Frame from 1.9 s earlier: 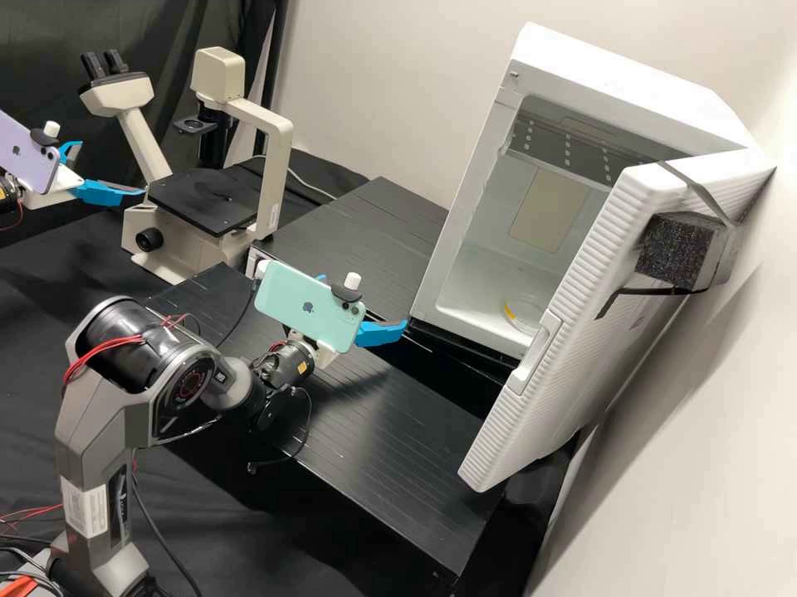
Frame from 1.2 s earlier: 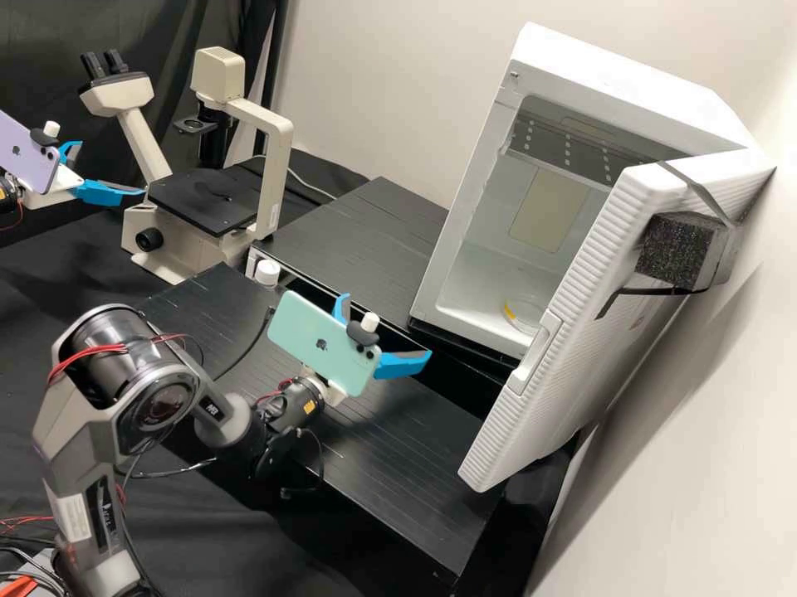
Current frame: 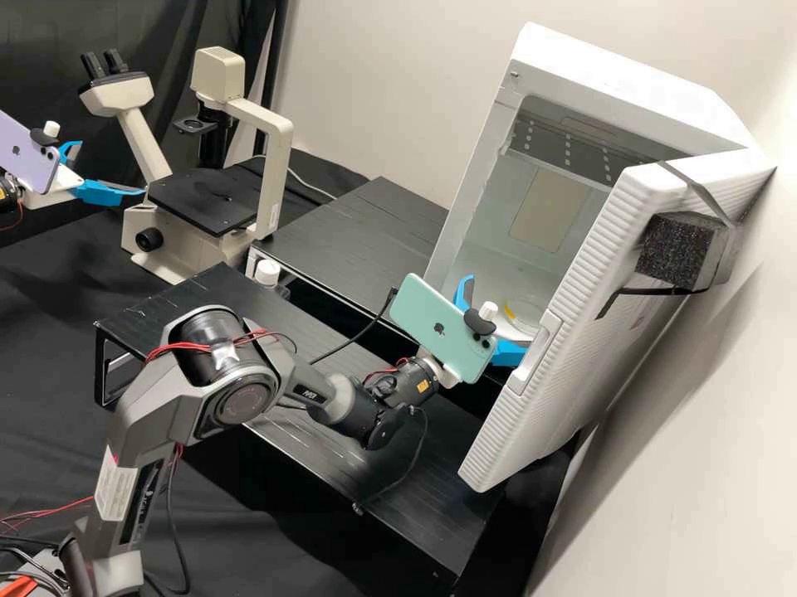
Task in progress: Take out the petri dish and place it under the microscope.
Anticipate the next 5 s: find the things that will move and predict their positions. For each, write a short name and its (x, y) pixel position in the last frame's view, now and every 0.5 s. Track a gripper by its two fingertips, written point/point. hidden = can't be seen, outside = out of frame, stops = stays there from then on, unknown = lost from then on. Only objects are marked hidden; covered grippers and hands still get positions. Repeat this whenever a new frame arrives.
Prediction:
robot's right gripper: (552, 349)/(472, 281) (564, 334)/(484, 269) (543, 344)/(468, 278) (543, 345)/(467, 283) (555, 340)/(476, 284) (560, 348)/(483, 293) (573, 351)/(496, 296) (570, 351)/(494, 296) (573, 343)/(494, 293) (562, 333)/(503, 296) (561, 332)/(503, 296)

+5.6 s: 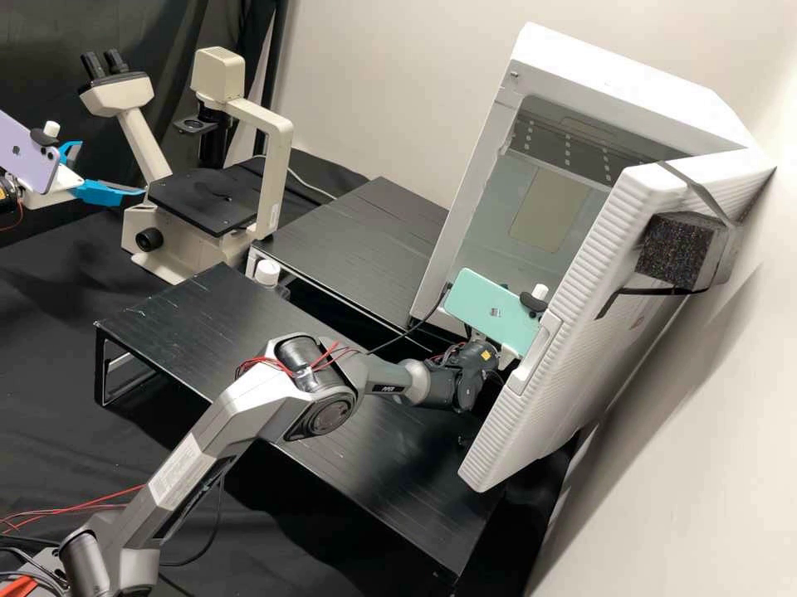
clear petri dish: hidden hidden hidden (450, 331) (363, 278) (276, 226) (207, 183) stops
robot's right gripper: (563, 333)/(505, 295) (564, 341)/(507, 299) (555, 352)/(498, 304) (490, 353)/(429, 303) (363, 274)/(286, 243) (267, 200)/(181, 187) (237, 176)/(158, 168) (234, 165)/(160, 157) (228, 168)/(157, 161) (243, 180)/(177, 168) (240, 187)/(177, 171)

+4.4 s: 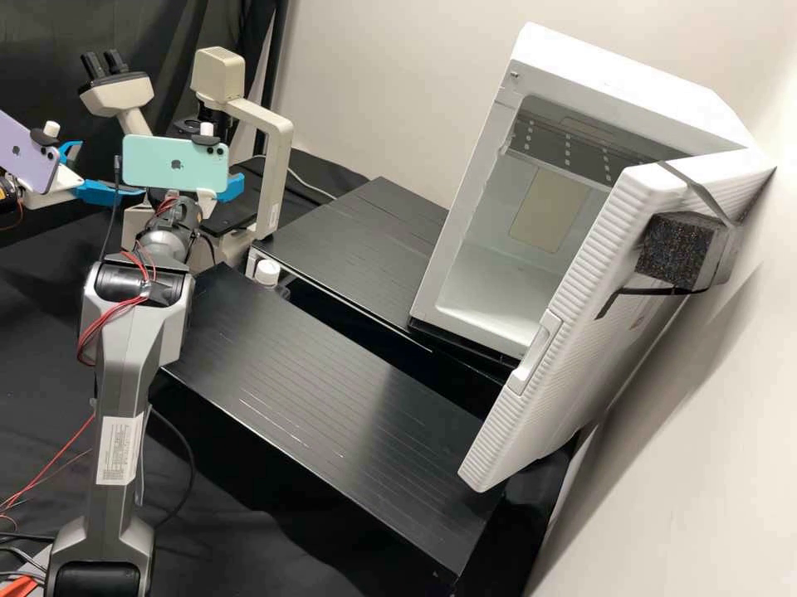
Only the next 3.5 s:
clear petri dish: (207, 175) (209, 181) (210, 187) (211, 192) (210, 192) (209, 193) hidden (209, 193)
robot's right gripper: (239, 177)/(173, 168) (241, 187)/(177, 171) (244, 190)/(181, 174) (246, 190)/(184, 174) (252, 196)/(169, 174) (251, 199)/(167, 178) (260, 189)/(168, 168) (262, 225)/(155, 205)

